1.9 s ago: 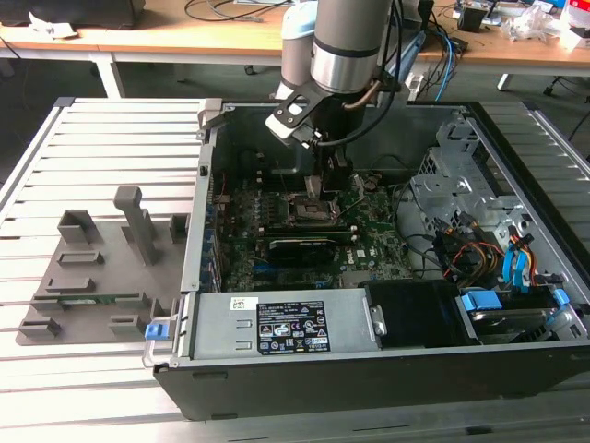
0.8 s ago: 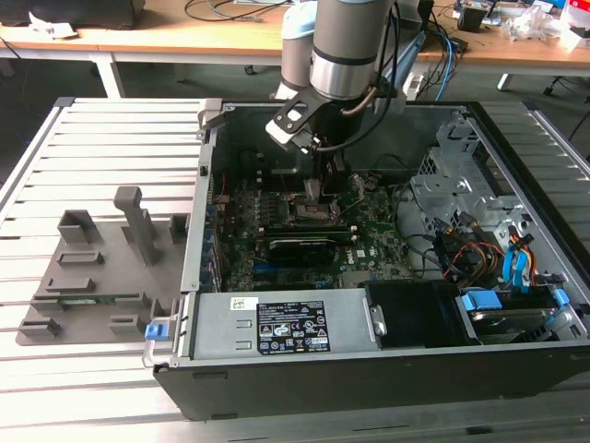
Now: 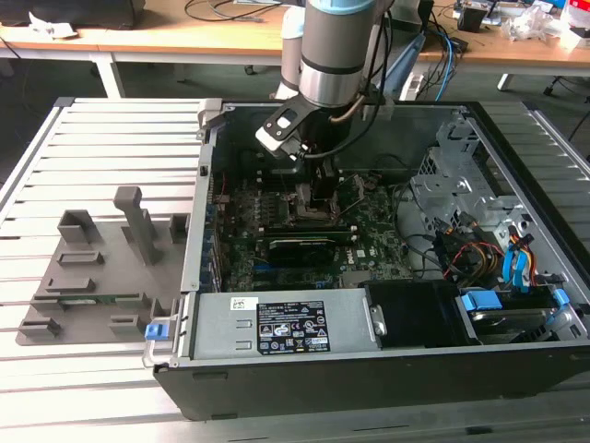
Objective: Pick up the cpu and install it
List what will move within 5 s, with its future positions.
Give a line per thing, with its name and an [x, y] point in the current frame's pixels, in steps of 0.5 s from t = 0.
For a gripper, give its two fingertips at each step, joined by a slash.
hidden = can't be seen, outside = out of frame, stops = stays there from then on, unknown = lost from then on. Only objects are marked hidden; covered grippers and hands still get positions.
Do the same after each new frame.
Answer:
gripper: [315, 206]/[310, 187] [314, 209]/[309, 190] [314, 212]/[309, 193] [313, 214]/[308, 195] [312, 215]/[307, 196] [312, 218]/[308, 198] stops

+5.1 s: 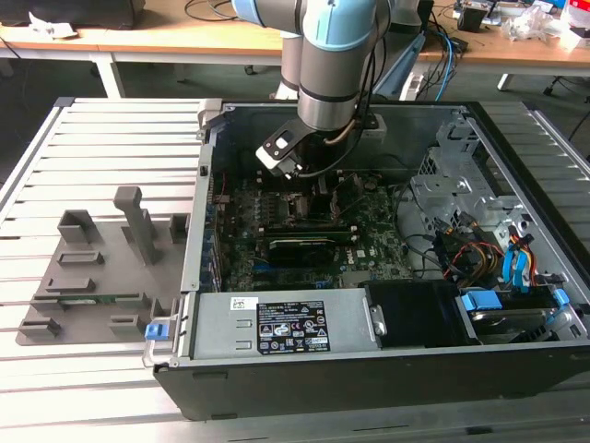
gripper: [312, 220]/[309, 201] [313, 221]/[309, 200] [313, 219]/[309, 197] [314, 214]/[310, 193] [314, 214]/[310, 193] [313, 219]/[309, 197] [313, 220]/[309, 198] [313, 214]/[309, 192] [315, 202]/[311, 179] [317, 191]/[312, 168] [318, 176]/[314, 158]

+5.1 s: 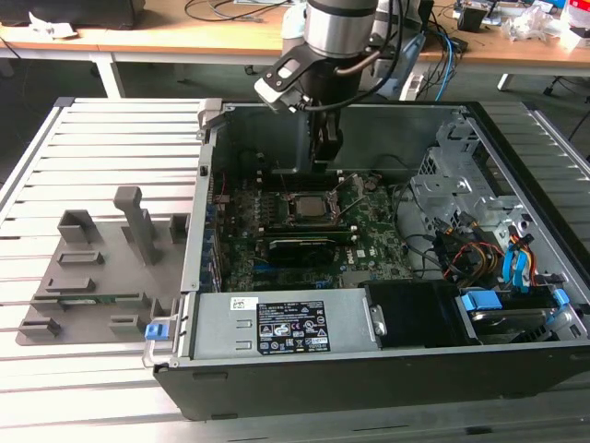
gripper: [317, 174]/[314, 159] [317, 161]/[316, 159] [317, 157]/[317, 157] [317, 157]/[317, 156] [317, 157]/[317, 156] [317, 156]/[317, 156] [324, 156]/[324, 156] [341, 156]/[341, 156] [356, 156]/[356, 156] [371, 156]/[371, 155] [377, 162]/[377, 162]

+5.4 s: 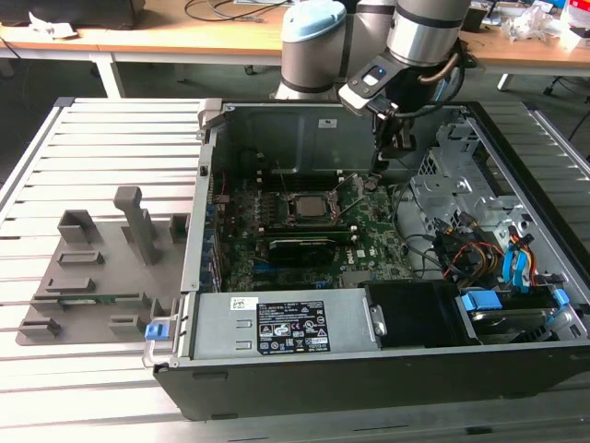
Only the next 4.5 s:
gripper: [379, 167]/[379, 167] [379, 173]/[379, 172] [379, 174]/[379, 174] [378, 179]/[378, 179] [373, 185]/[372, 185] [368, 186]/[368, 185] [365, 186]/[364, 186] [361, 186]/[361, 186] stops

